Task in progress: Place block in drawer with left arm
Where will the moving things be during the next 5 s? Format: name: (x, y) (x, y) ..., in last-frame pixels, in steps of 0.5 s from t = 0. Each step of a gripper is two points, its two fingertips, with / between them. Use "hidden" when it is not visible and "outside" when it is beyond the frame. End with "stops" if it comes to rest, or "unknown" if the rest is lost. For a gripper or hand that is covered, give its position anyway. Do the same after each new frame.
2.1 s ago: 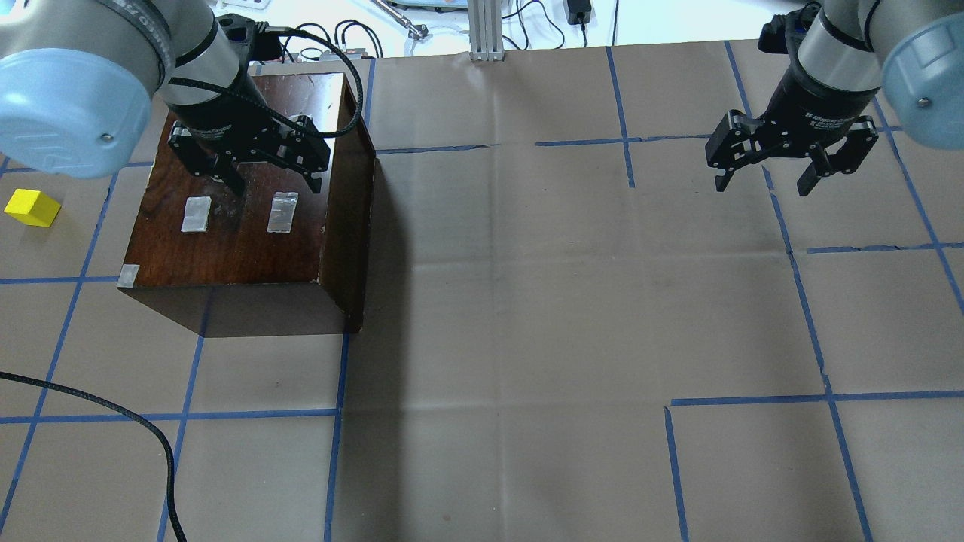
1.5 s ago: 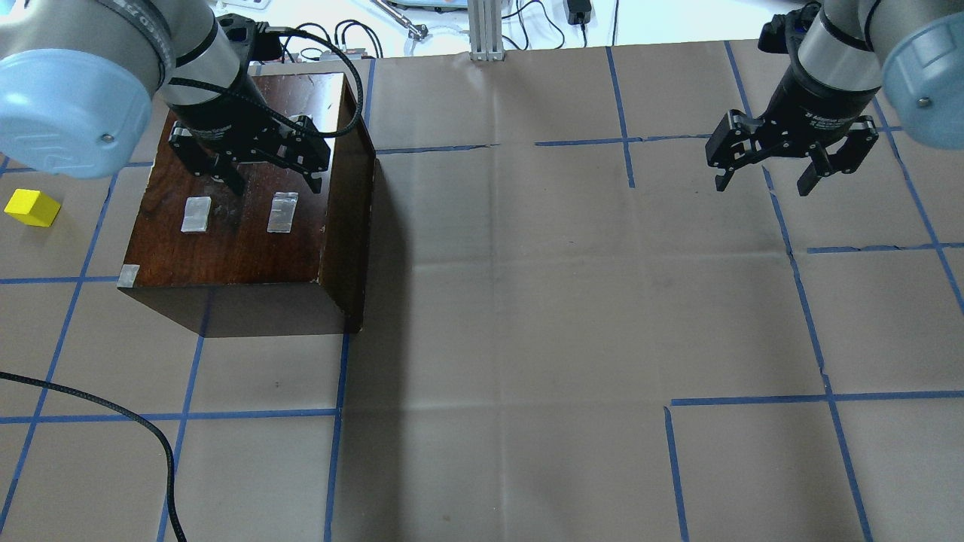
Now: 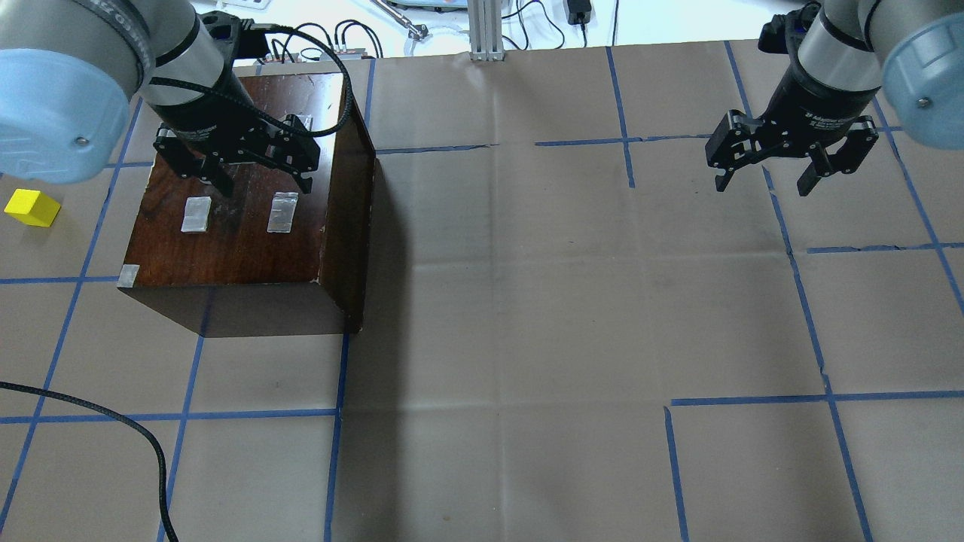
robot's left gripper: (234, 191)/(305, 188) (139, 182)/(209, 174) (47, 195)/(111, 186) (34, 188)/(89, 184) (70, 194)/(115, 184) (88, 203)/(130, 191) (104, 202)/(143, 189) (115, 206)/(153, 193) (120, 211)/(158, 198) (126, 222)/(163, 207) (127, 224)/(164, 208)

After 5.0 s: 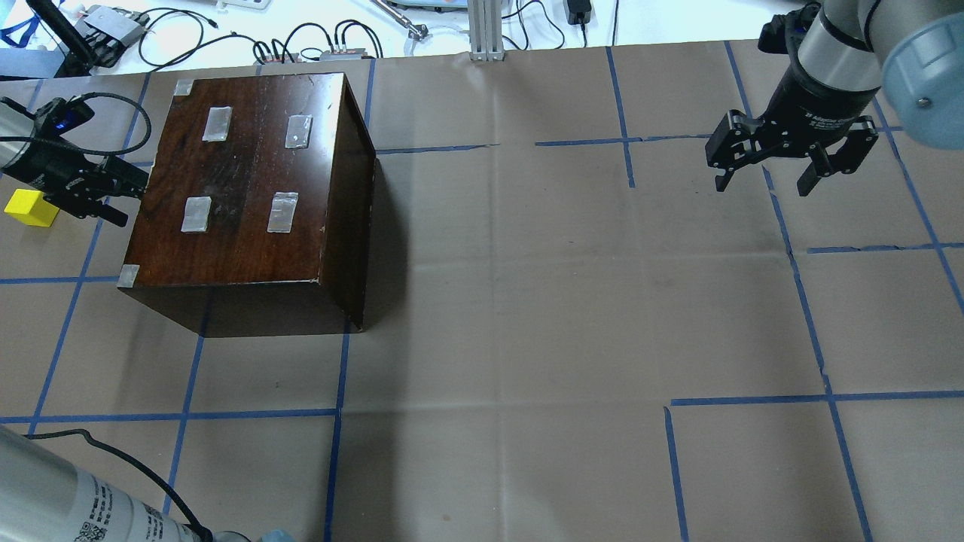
wooden drawer: hidden hidden (206, 202) (205, 202) (173, 203) (153, 203) (134, 204) (122, 205) stops
robot's left gripper: (127, 223)/(164, 208) (124, 224)/(161, 209) (117, 224)/(154, 209) (93, 227)/(132, 213) (68, 231)/(109, 218) (46, 229)/(88, 217) (25, 226)/(67, 217) (7, 226)/(49, 218) outside/(41, 217) outside/(23, 197) outside/(30, 179)

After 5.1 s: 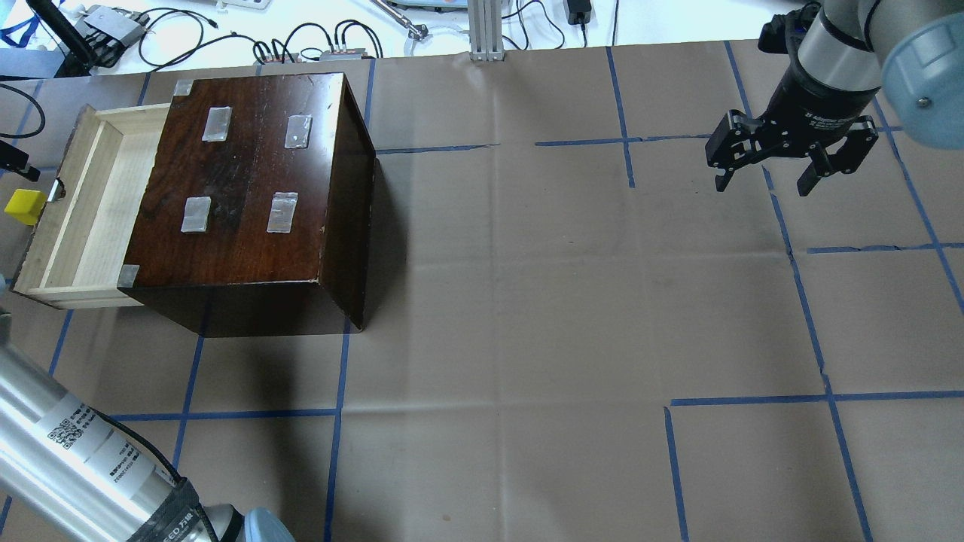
yellow block: (26, 206) (26, 206) (26, 206) (24, 206) (18, 205) hidden hidden (69, 193) (89, 202) (110, 210) (114, 210)
robot's left gripper: outside/(34, 179) (7, 194)/(48, 197) (15, 201)/(55, 204) (25, 207)/(61, 210) (22, 203)/(45, 205) outside (25, 178)/(54, 178) (94, 207)/(121, 206) (110, 222)/(137, 220) (116, 216)/(143, 212) (119, 212)/(146, 208)

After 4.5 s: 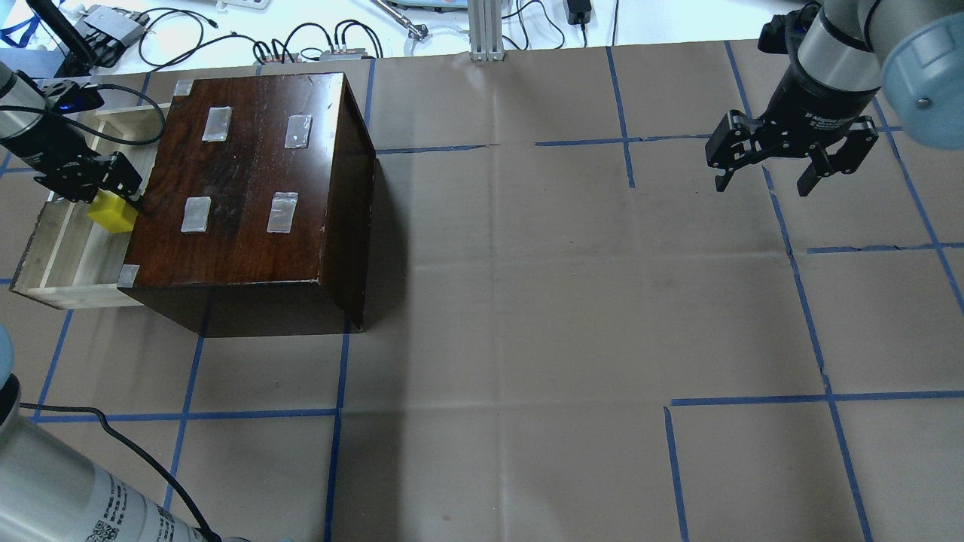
robot's left gripper: (117, 215)/(143, 212) (119, 212)/(146, 208) (115, 211)/(146, 207) (103, 201)/(138, 197) (62, 168)/(113, 165) (109, 161)/(174, 157) (222, 167)/(291, 164) (241, 183)/(312, 180) (241, 187)/(312, 184) stops

